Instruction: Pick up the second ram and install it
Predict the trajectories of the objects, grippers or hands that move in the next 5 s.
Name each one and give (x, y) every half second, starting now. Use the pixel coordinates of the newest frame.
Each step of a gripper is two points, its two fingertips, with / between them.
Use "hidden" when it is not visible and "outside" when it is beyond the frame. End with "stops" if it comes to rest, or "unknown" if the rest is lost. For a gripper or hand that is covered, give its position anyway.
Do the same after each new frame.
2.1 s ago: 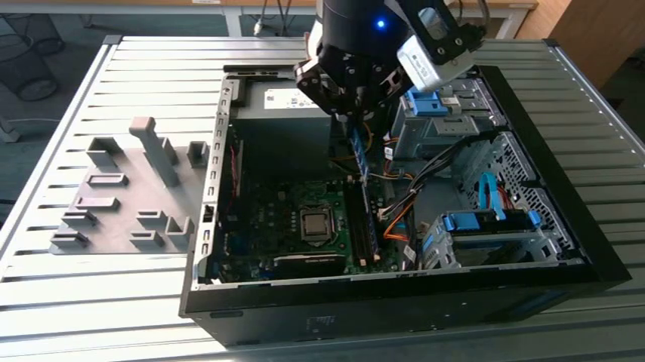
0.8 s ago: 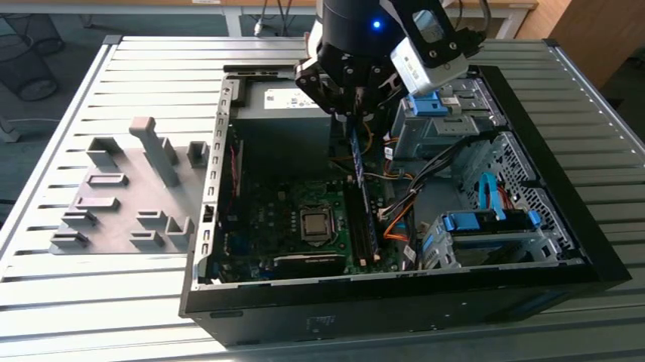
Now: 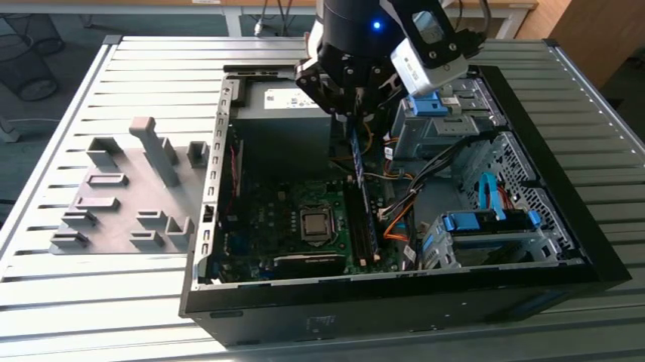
blue RAM stick: (353, 133) (353, 136) (354, 139) (353, 143) (353, 146) (352, 149) (352, 153) (351, 157) (351, 162) (351, 167) (352, 170)
gripper: (353, 137)/(350, 138) (353, 140)/(350, 140) (353, 143)/(350, 143) (353, 145)/(349, 145) (353, 146)/(349, 146) (352, 149)/(349, 149) (351, 153)/(348, 154) (350, 158)/(346, 158) (349, 162)/(345, 162) (348, 167)/(345, 167) (350, 171)/(346, 171)

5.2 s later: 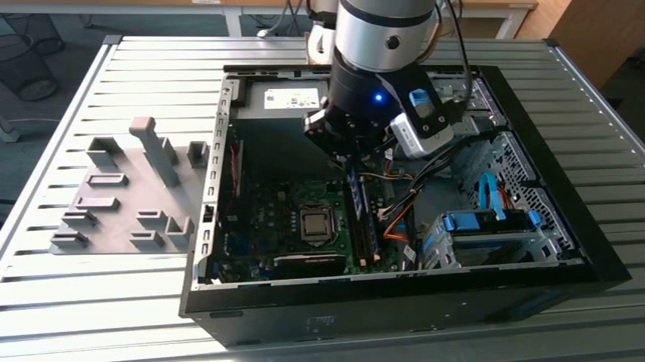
blue RAM stick: (353, 172) (354, 173) (355, 174) (357, 176) (358, 177) (359, 178) (359, 179) (360, 180) (361, 181) (360, 184) (360, 187)
gripper: (350, 172)/(347, 172) (354, 173)/(351, 173) (355, 174)/(352, 174) (355, 174)/(352, 174) (355, 175)/(352, 175) (355, 176)/(352, 176) (355, 176)/(352, 176) (356, 176)/(353, 176) (358, 177)/(355, 178) (357, 181)/(355, 181) (357, 185)/(354, 185)

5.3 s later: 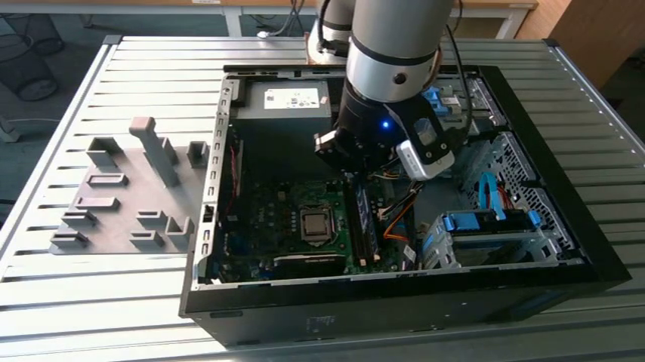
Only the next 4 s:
blue RAM stick: (360, 189) (360, 194) (359, 199) (359, 203) (358, 206) (357, 208) (356, 211) stops
gripper: (357, 187)/(354, 187) (357, 193)/(354, 193) (356, 197)/(353, 197) (355, 200)/(353, 200) (355, 201)/(352, 201) (355, 203)/(352, 203) (354, 207)/(351, 207) stops

